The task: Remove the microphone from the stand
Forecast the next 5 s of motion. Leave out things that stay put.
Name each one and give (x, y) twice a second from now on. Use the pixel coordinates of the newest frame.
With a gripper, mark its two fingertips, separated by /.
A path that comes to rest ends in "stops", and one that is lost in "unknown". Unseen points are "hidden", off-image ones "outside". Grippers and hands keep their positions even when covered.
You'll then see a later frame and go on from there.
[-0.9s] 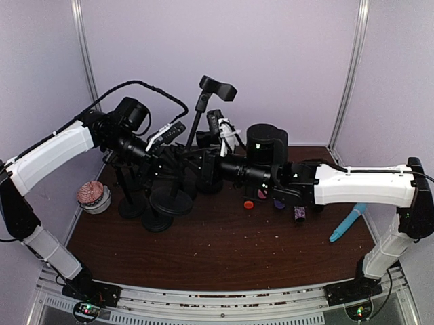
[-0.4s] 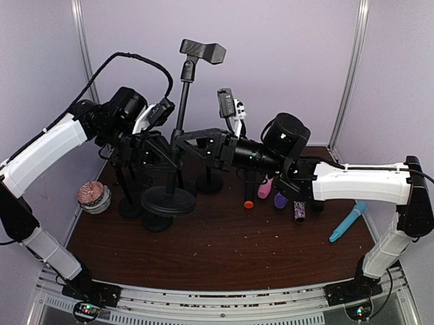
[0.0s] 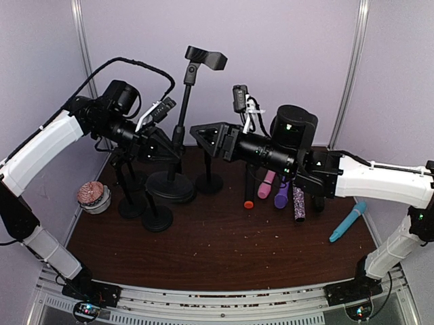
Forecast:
black telescopic microphone stand with clip: (182, 132) (183, 132) (184, 131) (181, 133) (176, 130) (177, 125) (183, 123) (182, 124) (177, 120) (174, 118) (175, 131)
robot's left gripper: (180, 157)/(179, 160) (181, 153)/(181, 156) (182, 154)/(181, 157) (180, 155)/(180, 158) (174, 157)/(171, 158) (174, 153)/(171, 155) (179, 148)/(178, 151) (179, 148)/(178, 151) (177, 148)/(175, 150) (170, 145)/(165, 146) (178, 144)/(176, 146)
robot's right gripper: (190, 131)/(203, 131) (172, 139)/(187, 138) (173, 136)/(185, 136) (173, 135)/(180, 135) (167, 131)/(168, 130) (177, 121)/(178, 121) (169, 132)/(183, 131) (174, 129)/(181, 129) (168, 129)/(174, 128) (170, 122)/(168, 121) (181, 124)/(194, 124)

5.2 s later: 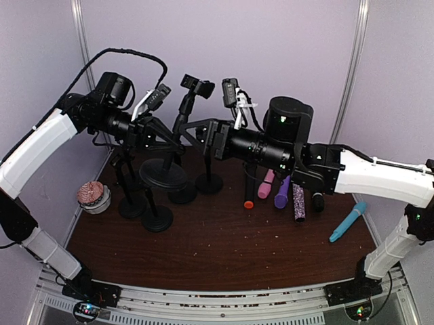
black telescopic microphone stand with clip: (175, 141) (175, 141) (184, 150) (209, 173) (212, 193) (211, 196) stops
robot's left gripper: (179, 145)/(177, 147) (179, 146)/(177, 148) (181, 144)/(173, 160) (155, 137)/(155, 153) (145, 134)/(149, 150) (128, 132)/(138, 146) (100, 144)/(117, 155) (100, 173)/(120, 181) (97, 173)/(118, 179) (94, 174)/(115, 178) (93, 173)/(115, 176)
robot's right gripper: (180, 128)/(196, 128) (168, 131)/(176, 131) (179, 141)/(184, 140) (205, 169)/(211, 167) (205, 189)/(211, 187) (195, 196)/(222, 187) (229, 185)/(260, 178) (316, 162)/(344, 166) (345, 166)/(370, 176) (344, 172)/(368, 181) (336, 169)/(360, 176)

